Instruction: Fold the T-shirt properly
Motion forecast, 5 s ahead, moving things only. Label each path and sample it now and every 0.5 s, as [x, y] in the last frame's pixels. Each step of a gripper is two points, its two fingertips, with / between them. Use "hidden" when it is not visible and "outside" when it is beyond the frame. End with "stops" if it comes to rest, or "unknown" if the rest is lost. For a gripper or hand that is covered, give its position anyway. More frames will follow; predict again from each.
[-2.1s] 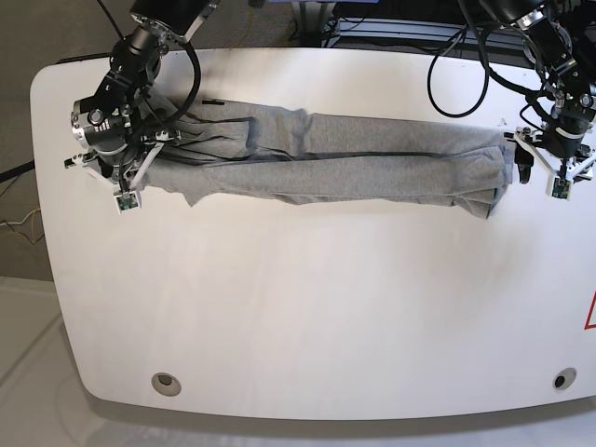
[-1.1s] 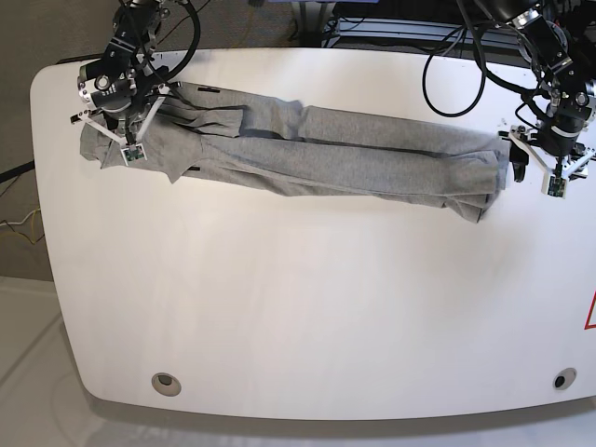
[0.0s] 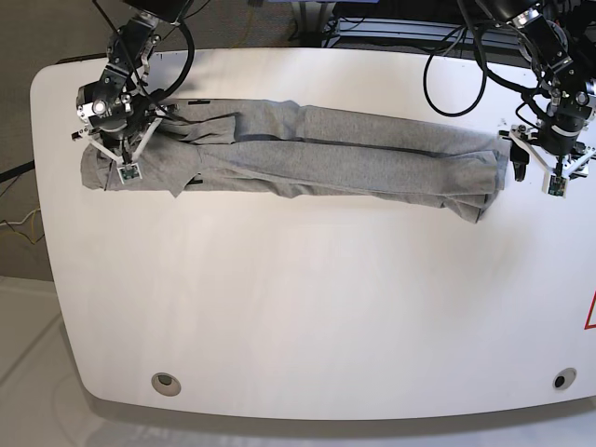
robot's left gripper: [551, 190]/[521, 184] [552, 190]/[521, 184] [551, 191]/[521, 185] [552, 191]/[522, 185] [574, 193]/[544, 187] [565, 198]/[536, 194] [554, 191]/[525, 188] [568, 184]/[540, 186] [581, 214]/[552, 217] [591, 215]/[563, 227] [577, 212]/[551, 223]
robot's right gripper: [142, 135]/[136, 137] [141, 138]/[116, 144] [131, 143]/[106, 148] [131, 161]/[108, 165] [163, 160]/[162, 160] [183, 154]/[182, 154] [186, 158]/[185, 158] stops

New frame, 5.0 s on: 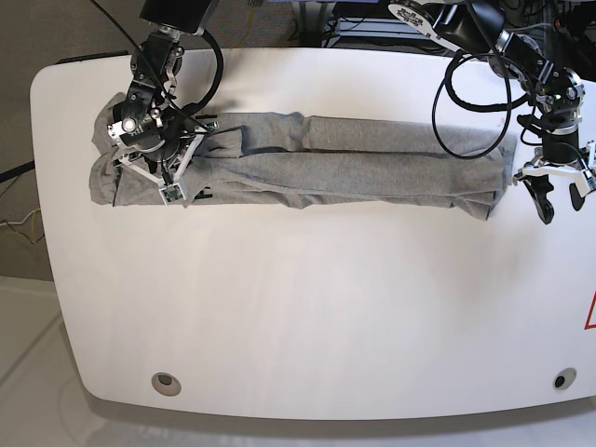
grey T-shirt: [294, 160] [294, 160] [294, 160] [293, 161] [290, 162] [287, 162] [289, 162] [293, 162] [279, 163] [263, 163] [249, 162]
robot's left gripper: [577, 212]/[551, 223] [572, 201]/[545, 212] [534, 186]/[508, 194] [519, 186]/[493, 192] [504, 192]/[477, 195] [478, 193]/[475, 193] [485, 192]/[482, 192] [503, 210]/[500, 210] [462, 225]/[458, 224] [404, 225]/[401, 223] [326, 208]/[323, 206]

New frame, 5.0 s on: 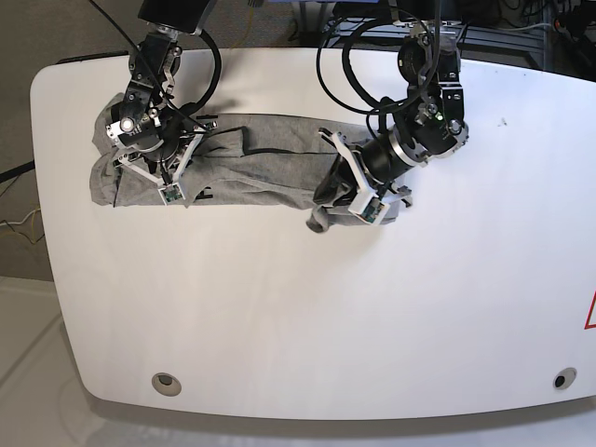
grey T-shirt: [248, 162] [242, 162] [237, 161] [233, 160] [231, 160] [231, 158] [231, 158] [231, 158] [230, 158] [227, 157] [223, 148]
robot's left gripper: [321, 207]/[318, 205] [273, 201]/[270, 199] [267, 183]/[264, 181] [245, 173]/[242, 171] [246, 183]/[229, 169] [250, 191]/[224, 168] [249, 219]/[220, 189] [306, 198]/[278, 171] [330, 163]/[305, 140] [324, 155]/[311, 143] [323, 155]/[311, 143]
robot's right gripper: [185, 158]/[185, 159] [186, 157]/[185, 158] [186, 157]/[185, 157] [186, 157]/[185, 157] [186, 157]/[186, 157] [186, 156]/[186, 157] [186, 156]/[186, 156] [186, 156]/[186, 156] [186, 157]/[186, 157] [183, 156]/[183, 156] [167, 156]/[142, 161]

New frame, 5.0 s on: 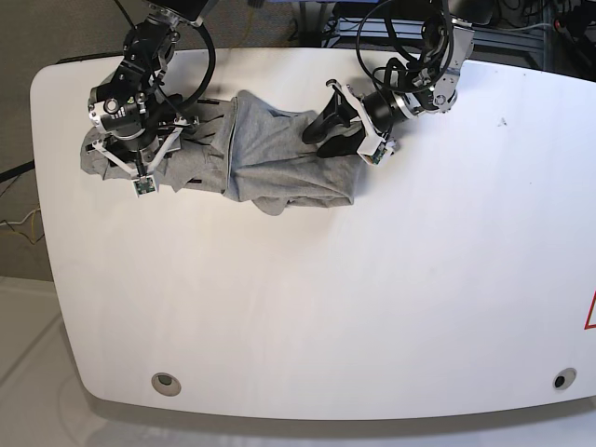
grey T-shirt: [223, 148] [223, 148] [223, 148] [223, 150] [225, 156] [229, 162] [234, 168] [237, 169] [242, 170] [251, 175] [260, 179]
robot's left gripper: [323, 155]/[311, 143] [323, 155]/[311, 143] [323, 155]/[311, 144] [323, 155]/[311, 144] [326, 156]/[314, 145] [330, 157]/[317, 146] [331, 158]/[318, 146] [333, 158]/[321, 147] stops
robot's right gripper: [167, 156]/[142, 161] [145, 164]/[117, 164] [104, 136]/[81, 123] [123, 131]/[102, 116] [121, 155]/[108, 140] [126, 156]/[113, 144] [153, 156]/[146, 151] [162, 156]/[159, 155] [155, 151]/[153, 149] [163, 171]/[160, 170] [195, 189]/[192, 189]

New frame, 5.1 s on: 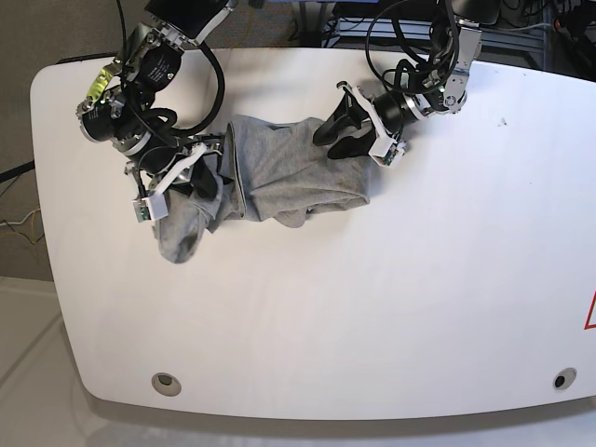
grey T-shirt: [262, 180] [277, 180] [292, 181] [300, 180] [307, 177] [309, 176] [306, 176] [303, 178] [300, 181] stops
robot's left gripper: [336, 158]/[323, 147] [336, 159]/[323, 148] [336, 162]/[323, 151] [336, 164]/[323, 153] [336, 164]/[324, 153] [348, 163]/[335, 152] [380, 187]/[365, 175] [415, 197]/[398, 186] [430, 193]/[413, 183] [428, 191]/[411, 182] [427, 186]/[411, 177]
robot's right gripper: [207, 195]/[203, 195] [245, 203]/[242, 204] [283, 176]/[280, 178] [305, 173]/[302, 175] [334, 169]/[331, 170] [330, 166]/[327, 167] [322, 165]/[319, 166] [319, 168]/[316, 169] [328, 165]/[309, 172] [325, 178]/[304, 188] [354, 180]/[335, 194]

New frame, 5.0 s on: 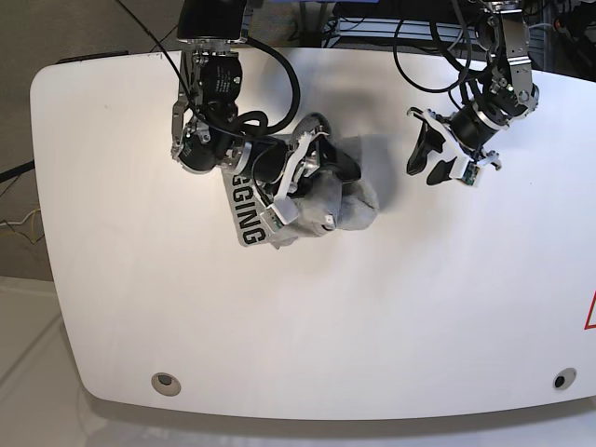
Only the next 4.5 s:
robot's right gripper: [353, 181]/[334, 194] [389, 176]/[370, 191] [353, 192]/[333, 205] [302, 207]/[301, 207] [302, 195]/[302, 195] [293, 188]/[293, 188] [288, 178]/[287, 178] [305, 157]/[305, 157] [345, 156]/[345, 156] [355, 165]/[355, 165]

